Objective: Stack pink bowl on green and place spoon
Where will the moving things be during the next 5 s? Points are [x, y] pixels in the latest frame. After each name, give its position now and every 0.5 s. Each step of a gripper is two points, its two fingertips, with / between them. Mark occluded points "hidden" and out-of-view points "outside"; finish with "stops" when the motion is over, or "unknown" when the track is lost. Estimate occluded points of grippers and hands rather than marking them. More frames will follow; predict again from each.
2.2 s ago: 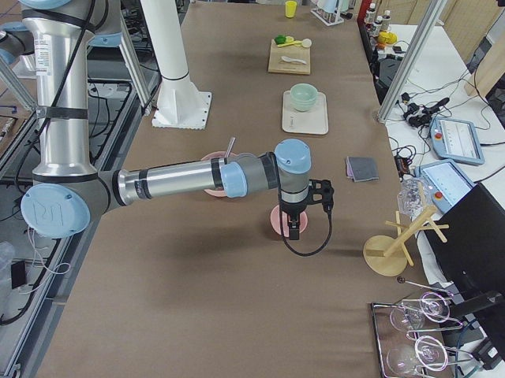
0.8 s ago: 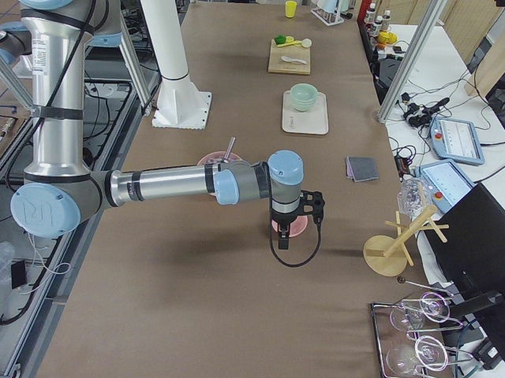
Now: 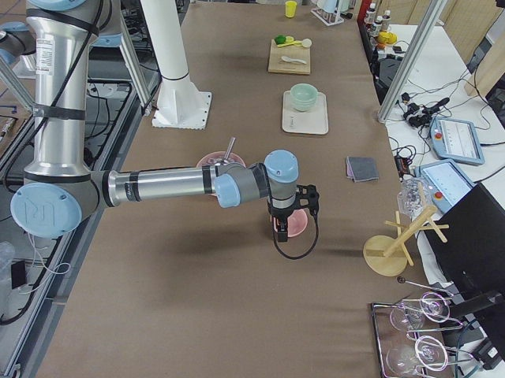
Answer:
small pink bowl: [289, 221] [289, 221] [289, 220] [292, 211] [295, 191] [299, 132] [302, 91] [300, 88] [299, 85] [301, 87] [302, 88]
robot's left gripper: outside outside/[288, 2] outside/[291, 4] outside/[291, 4] [294, 11]/[295, 17] [299, 32]/[298, 39] [298, 45]/[297, 52] [297, 50]/[296, 57] [299, 53]/[298, 60] [299, 56]/[297, 63] [297, 60]/[296, 64]
robot's right gripper: [280, 213]/[282, 237] [282, 205]/[283, 225] [282, 224]/[282, 238] [282, 235]/[282, 237] [300, 205]/[300, 206] [309, 133]/[309, 134] [292, 98]/[291, 99] [291, 93]/[291, 93] [295, 95]/[295, 96] [297, 95]/[297, 96] [300, 89]/[297, 98]

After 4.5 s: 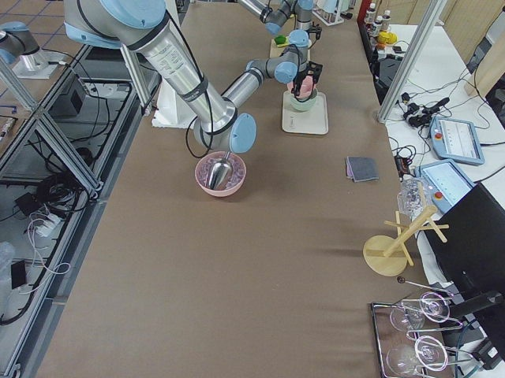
white spoon: hidden hidden hidden hidden [305, 73] [309, 81] [313, 89] [315, 93] stops
robot's left gripper: [299, 56]/[297, 63] [297, 60]/[296, 64] [297, 63]/[297, 64] [307, 66]/[307, 68] [312, 76]/[312, 77] [312, 81]/[312, 83] [308, 79]/[308, 84] [301, 54]/[298, 61] [295, 24]/[290, 30] [292, 7]/[288, 14] [289, 4]/[285, 10]
robot's right gripper: [297, 95]/[297, 96] [300, 89]/[297, 98] [305, 84]/[300, 99] [308, 109]/[305, 126] [308, 133]/[306, 152] [307, 137]/[306, 156] [307, 141]/[306, 159] [309, 162]/[310, 181] [306, 197]/[312, 219] [301, 210]/[307, 233] [300, 211]/[306, 234]

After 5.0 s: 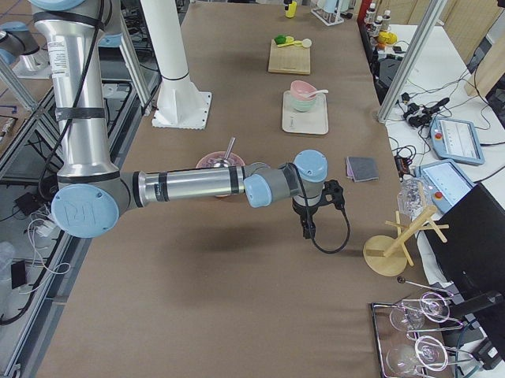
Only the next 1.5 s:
robot's right gripper: [300, 211]/[306, 235] [291, 222]/[296, 247] [290, 228]/[294, 254] [287, 229]/[292, 255]

